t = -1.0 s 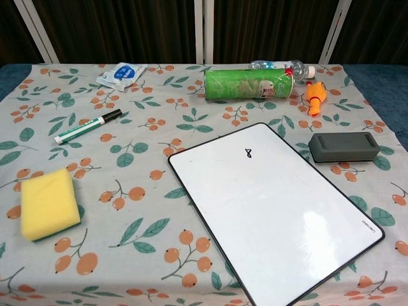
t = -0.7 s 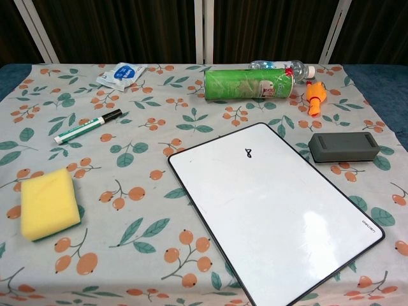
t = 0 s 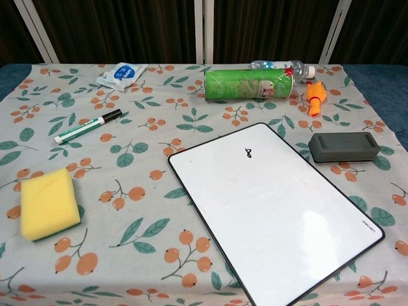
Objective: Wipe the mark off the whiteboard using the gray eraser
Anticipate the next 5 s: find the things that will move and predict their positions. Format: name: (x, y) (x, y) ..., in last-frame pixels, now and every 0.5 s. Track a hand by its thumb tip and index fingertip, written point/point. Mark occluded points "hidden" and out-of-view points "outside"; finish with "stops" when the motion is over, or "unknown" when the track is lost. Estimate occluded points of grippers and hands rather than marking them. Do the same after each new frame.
gray eraser: (344, 147) (344, 147) (344, 147) (344, 147) (344, 147) (338, 138) (304, 130) (258, 134) (246, 141) (248, 150) (246, 150)
right robot hand: outside (375, 157)/(339, 101) (350, 161)/(317, 109) (347, 163)/(323, 131) (346, 160)/(326, 134) (339, 151)/(322, 125) (306, 143)/(290, 116) (261, 146)/(244, 121) (248, 153)/(232, 128) (251, 162)/(234, 137) (249, 162)/(231, 136)

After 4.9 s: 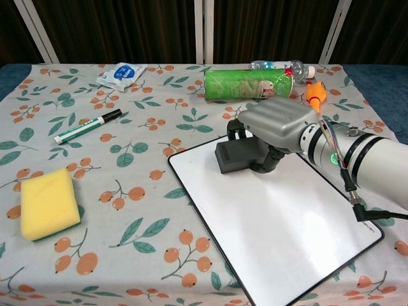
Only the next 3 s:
gray eraser: (247, 154) (245, 134) (248, 134) (260, 146) (315, 134) (389, 134) (377, 149)
right robot hand: (251, 167)/(232, 141) (247, 146)/(230, 122) (250, 146)/(234, 121) (263, 159)/(245, 132) (319, 146)/(300, 119) (395, 147)/(372, 121) (382, 161)/(360, 136)

